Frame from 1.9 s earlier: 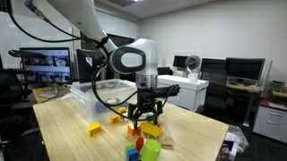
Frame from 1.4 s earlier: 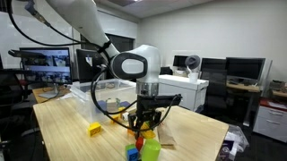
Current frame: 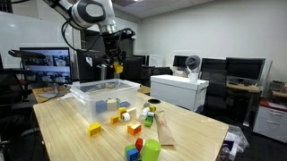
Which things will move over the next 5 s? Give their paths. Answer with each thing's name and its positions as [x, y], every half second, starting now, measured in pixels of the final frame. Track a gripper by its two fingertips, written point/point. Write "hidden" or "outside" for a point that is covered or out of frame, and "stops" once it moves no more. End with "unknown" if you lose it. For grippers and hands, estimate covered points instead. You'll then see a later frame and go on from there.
orange brick: [134, 129] [134, 129] [134, 129] [134, 129] [134, 129] [134, 129] [134, 124] [130, 89] [107, 76] [106, 100] [106, 101]
gripper: [120, 70]/[115, 72] [115, 72]/[103, 75] [144, 86]/[125, 88] [153, 117]/[135, 115] [147, 128]/[133, 123] [141, 132]/[131, 127] [137, 131]/[131, 128] [138, 82]/[132, 81] [112, 68]/[104, 67] [128, 77]/[114, 75] [141, 100]/[122, 96]

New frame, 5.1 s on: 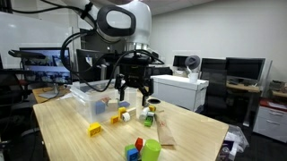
red and white brick: [141, 144] [141, 146] [141, 148] [142, 145] [143, 140] [143, 138] [143, 138] [143, 138] [143, 138] [139, 135] [137, 131]
green cup: [151, 151] [151, 152] [151, 152] [144, 150] [137, 148] stops
blue and green brick: [131, 153] [131, 153] [131, 153] [128, 154] [123, 154] stops
gripper: [143, 105]/[123, 101] [155, 134]/[132, 128] [161, 151]/[140, 144] [155, 152]/[139, 147] [145, 145]/[143, 145] [146, 125]/[145, 125] [150, 129]/[140, 127] [151, 137]/[133, 133] [149, 144]/[132, 140] [145, 141]/[137, 139] [144, 138]/[137, 137]

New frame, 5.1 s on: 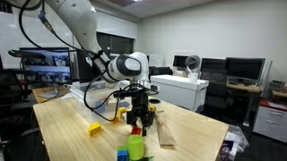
red and white brick: [137, 131] [138, 93] [119, 70] [101, 109] [99, 113] stops
green cup: [135, 148] [135, 148] [135, 148] [135, 148] [135, 148] [135, 148] [134, 148] [137, 148] [139, 127] [134, 106] [116, 103]
gripper: [144, 137]/[137, 136] [145, 102]/[139, 102] [128, 71]/[122, 72] [116, 74]/[106, 75] [137, 83]/[120, 84] [141, 124]/[120, 120] [143, 141]/[121, 137] [146, 147]/[130, 145] [147, 134]/[134, 134] [142, 84]/[131, 86] [112, 66]/[102, 69]

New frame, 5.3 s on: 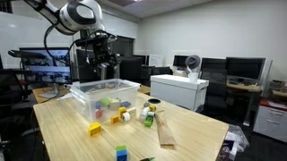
blue and green brick: [121, 154] [121, 154] [122, 154] [123, 155] [125, 156] [128, 158] [128, 158] [128, 158] [127, 158] [126, 145] [125, 106]
green-tipped black marker: [147, 159] [147, 159] [147, 159] [147, 159] [147, 159] hidden [147, 158] hidden hidden hidden [123, 115]
gripper: [114, 74]/[100, 77] [141, 95]/[122, 96] [134, 142]/[110, 137] [136, 158]/[112, 153] [145, 159]/[121, 156] outside outside/[122, 157] outside/[121, 159] outside outside/[124, 159] [129, 107]/[122, 105]

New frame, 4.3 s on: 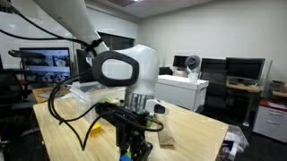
blue and green brick: [126, 157] [125, 119] [112, 84] [102, 87] [99, 106] [99, 106] [99, 106] hidden hidden hidden hidden
large yellow brick: [94, 130] [94, 130] [94, 130] [94, 130] [94, 130] [94, 130] [94, 130] [94, 130] [96, 129] [102, 129] [116, 113]
gripper: outside [135, 123]/[127, 120] [116, 83]/[109, 83] [102, 77]/[94, 77] [112, 77]/[98, 74] [128, 103]/[111, 99] [109, 123]/[89, 120] [105, 130]/[83, 129] [103, 131]/[89, 132] [104, 132]/[98, 132] [121, 121]/[116, 122]

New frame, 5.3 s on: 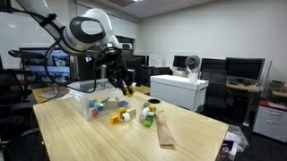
blue and green brick: [99, 106] [99, 106] [102, 107] [106, 108] stops
large yellow brick: [130, 91] [106, 78] [103, 87] [102, 98] stops
small yellow brick: [122, 112] [122, 112] [122, 112] [122, 112] [123, 112] [124, 112] [124, 112] [130, 107] [133, 94] [118, 80] [110, 89]
white tape roll: [126, 117] [126, 117] [126, 117] [126, 117] [126, 117] [126, 117] [125, 117] [128, 111] [128, 98] [114, 84] [106, 90]
yellow and white brick: [130, 112] [130, 112] [130, 112] [130, 112] [131, 112] [132, 112] [131, 112] [135, 112] stops
gripper: [131, 95]/[126, 96] [107, 75]/[102, 76] [120, 72]/[109, 73] [136, 96]/[122, 95] [131, 113]/[118, 110] [131, 113]/[119, 109] [129, 120]/[117, 116] [132, 115]/[127, 114] [135, 99]/[130, 99] [117, 74]/[112, 74] [112, 77]/[102, 76]

